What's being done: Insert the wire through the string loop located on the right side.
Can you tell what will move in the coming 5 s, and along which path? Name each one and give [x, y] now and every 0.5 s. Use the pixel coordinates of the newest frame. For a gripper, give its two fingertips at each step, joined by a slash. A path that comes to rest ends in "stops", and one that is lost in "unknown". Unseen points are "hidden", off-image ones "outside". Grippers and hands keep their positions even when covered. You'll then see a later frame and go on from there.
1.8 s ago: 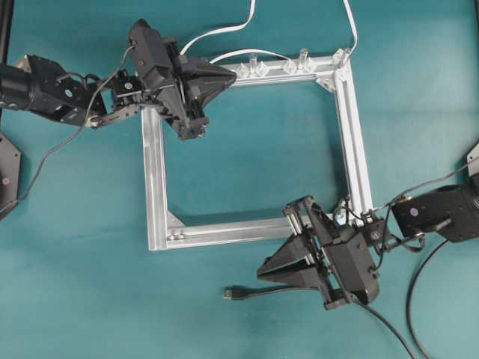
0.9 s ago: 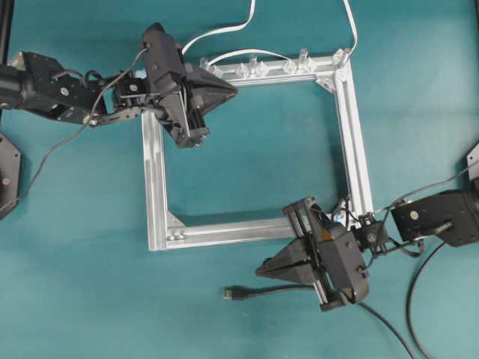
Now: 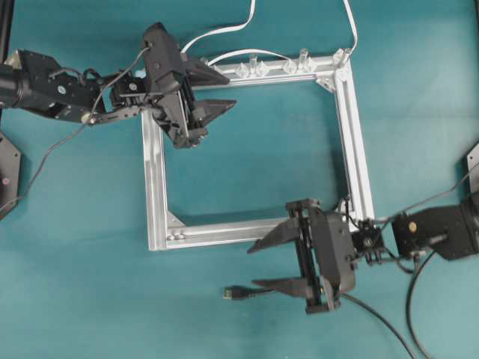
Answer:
black USB cable: [356, 301] [356, 301] [356, 301] [356, 301] [356, 301] [356, 301] [355, 301] [356, 300] [358, 298] [360, 296] [364, 292]
robot's left gripper: [225, 76]/[236, 108] [225, 75]/[236, 109] [225, 75]/[236, 108] [223, 76]/[235, 110] [224, 78]/[235, 111] [224, 80]/[235, 113] [226, 84]/[237, 117] [224, 89]/[234, 123] stops
robot's right gripper: [255, 288]/[249, 250] [256, 292]/[253, 253] [257, 295]/[254, 257] [254, 312]/[251, 274] [253, 310]/[251, 274] [253, 309]/[251, 275] [254, 300]/[253, 294] [252, 299]/[252, 293] [253, 294]/[253, 288] [254, 296]/[254, 290] [256, 297]/[256, 291]

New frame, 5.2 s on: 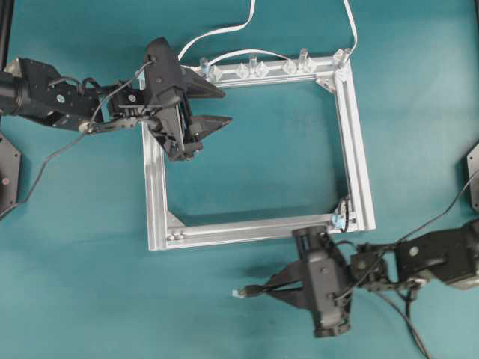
black USB cable: [367, 290] [399, 279] [421, 274] [428, 270] [429, 266] [430, 261] [431, 256] [431, 256] [431, 255] [431, 256] [429, 259]
robot's right gripper: [266, 295]/[265, 288] [309, 286]/[307, 279] [344, 271]/[342, 264] [383, 252]/[381, 245] [397, 242]/[395, 236] [393, 233]/[391, 227] [388, 218]/[386, 211] [388, 216]/[387, 210] [388, 217]/[386, 211] [381, 215]/[380, 208] [366, 219]/[365, 213]

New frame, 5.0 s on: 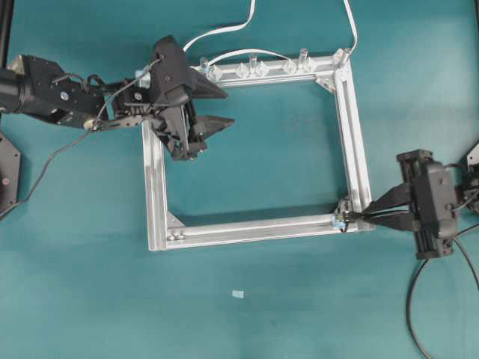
robot's left gripper: [224, 92]/[234, 125] [231, 96]/[240, 130] [234, 110]/[242, 144] [243, 146]/[246, 182] [247, 186]/[245, 224] [280, 191]/[279, 229] [320, 195]/[320, 239] [330, 189]/[330, 231] [333, 207]/[333, 223] [334, 208]/[334, 224] [333, 215]/[333, 231]
robot's right gripper: [366, 219]/[365, 213] [347, 218]/[346, 212] [341, 216]/[340, 210] [341, 216]/[340, 210] [341, 216]/[340, 210] [341, 216]/[340, 210] [340, 215]/[339, 209] [340, 215]/[339, 209] [341, 214]/[340, 208] [342, 214]/[341, 207] [348, 233]/[345, 184]

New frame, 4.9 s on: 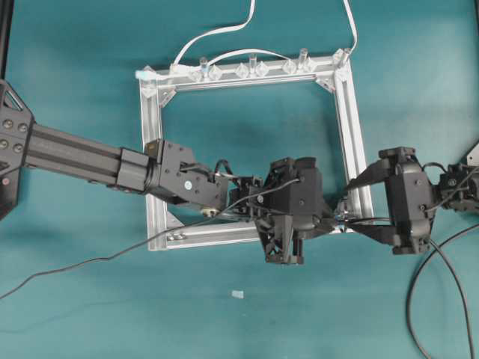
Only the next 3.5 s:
black USB cable: [424, 262] [420, 262] [408, 260] [393, 255] [376, 248] [357, 242] [339, 236] [331, 229]
robot's left gripper: [333, 215]/[333, 231] [332, 215]/[332, 231] [307, 211]/[307, 227] [279, 208]/[278, 224] [232, 208]/[231, 225] [186, 213]/[184, 230] [134, 224]/[133, 240] [118, 210]/[118, 250]

